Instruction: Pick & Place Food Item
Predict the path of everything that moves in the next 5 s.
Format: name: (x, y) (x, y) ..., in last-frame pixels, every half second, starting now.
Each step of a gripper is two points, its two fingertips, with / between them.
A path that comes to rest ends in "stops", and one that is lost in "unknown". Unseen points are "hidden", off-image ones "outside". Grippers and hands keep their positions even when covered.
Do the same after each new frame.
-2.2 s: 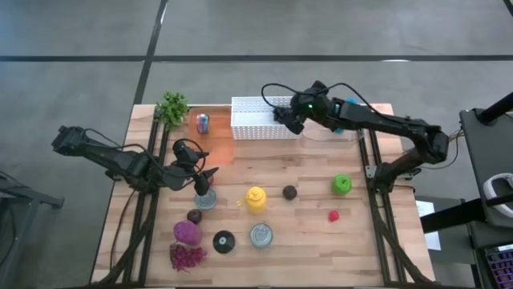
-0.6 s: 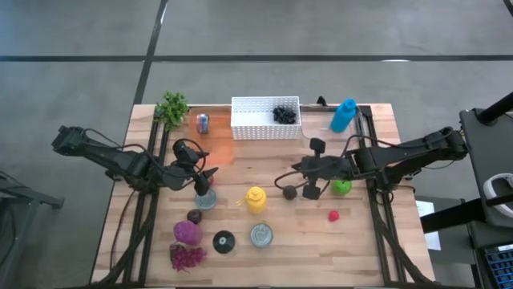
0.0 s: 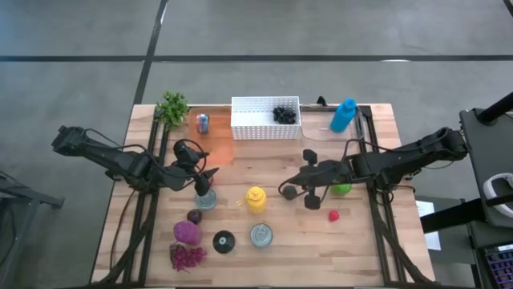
robot's left gripper: (210, 154)/(219, 168) (228, 169)/(233, 186) (234, 178)/(235, 194) (241, 185)/(240, 201) (245, 187)/(243, 203) (245, 193)/(241, 209) (247, 195)/(244, 210) (248, 193)/(244, 208) (249, 192)/(245, 208) (248, 191)/(245, 207) (254, 191)/(251, 207)

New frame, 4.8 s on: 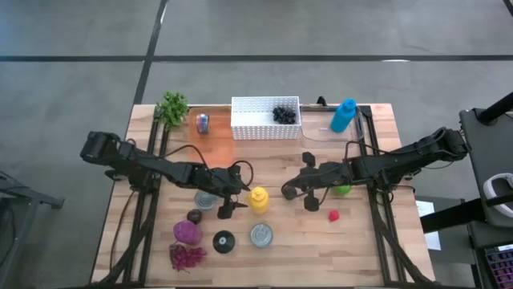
yellow squeeze bottle: (259, 200) (265, 199) (273, 199) stops
robot's left gripper: (250, 191)/(248, 207) (259, 192)/(256, 208) (267, 191)/(265, 206) (270, 191)/(268, 207) (270, 190)/(268, 206) (263, 186)/(260, 202) stops
robot's right gripper: (286, 184)/(286, 184) (286, 184)/(286, 184) (286, 184)/(286, 184) (288, 184)/(288, 184) (293, 180)/(293, 180) (292, 189)/(292, 189) (290, 190)/(289, 186) (282, 196)/(279, 184) (279, 197)/(276, 185) (275, 197)/(273, 186) (276, 197)/(274, 189)

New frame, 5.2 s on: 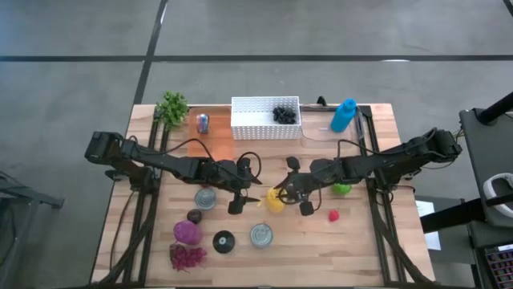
yellow squeeze bottle: (276, 200) (276, 200) (276, 199) (278, 195) (284, 176) (297, 139) (310, 115) (317, 104) (320, 107) (319, 108) (320, 112)
robot's right gripper: (276, 196)/(274, 190) (276, 195)/(275, 192) (276, 194)/(275, 191) (278, 191)/(277, 188) (290, 170)/(290, 167) (308, 129)/(310, 126) (323, 98)/(325, 96) (325, 91)/(328, 90) (324, 91)/(327, 90) (321, 91)/(324, 90) (324, 95)/(326, 95)

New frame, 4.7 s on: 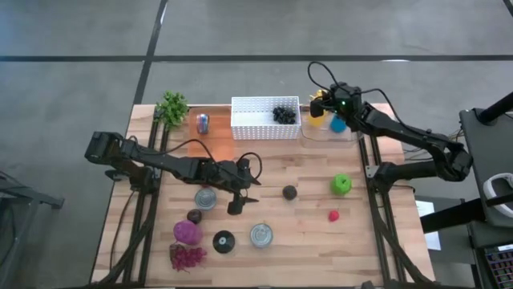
robot's left gripper: (260, 186)/(258, 202) (260, 186)/(258, 202) (260, 186)/(258, 202) (260, 186)/(258, 202) (260, 186)/(258, 202) (260, 186)/(258, 202) (260, 186)/(258, 201) (247, 172)/(248, 182) (221, 174)/(223, 177) (197, 174)/(198, 175) (194, 172)/(195, 173)
robot's right gripper: (323, 92)/(325, 92) (324, 97)/(327, 96) (323, 99)/(327, 98) (321, 100)/(328, 98) (321, 98)/(331, 95) (320, 100)/(325, 98) (306, 126)/(306, 126) (300, 149)/(300, 149) (300, 156)/(300, 156) stops

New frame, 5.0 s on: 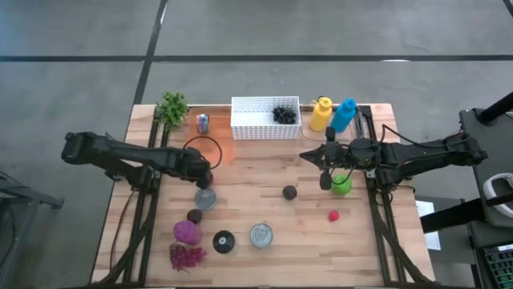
red tomato: (205, 179) (208, 179) (218, 180) (227, 182) (229, 183) (229, 184) (239, 187) (241, 189) (241, 189) (244, 189) (247, 189)
robot's left gripper: (194, 172)/(195, 173) (198, 176)/(199, 177) (212, 180)/(213, 180) (221, 178)/(221, 178) (216, 175)/(217, 175) (221, 180)/(222, 180) (234, 181)/(234, 181) (231, 180)/(232, 181) (228, 185)/(229, 186) (232, 189)/(233, 190) (238, 190)/(238, 191)

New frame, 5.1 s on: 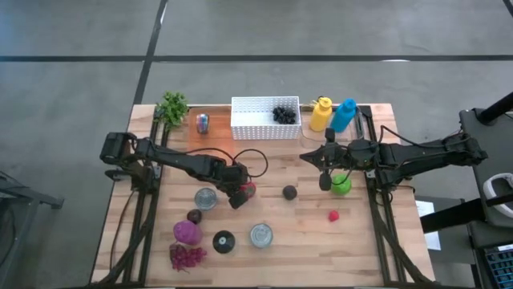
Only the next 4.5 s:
red tomato: (248, 189) (250, 189) (255, 189) (260, 188) (261, 188) (263, 188) (266, 187) (269, 187) stops
robot's left gripper: (238, 190)/(238, 191) (238, 191)/(239, 192) (245, 191)/(245, 192) (251, 191)/(252, 192) (253, 190)/(254, 191) (250, 190)/(251, 192) (253, 190)/(254, 191) (258, 192)/(258, 193) (262, 189)/(263, 190) (261, 187)/(261, 188)

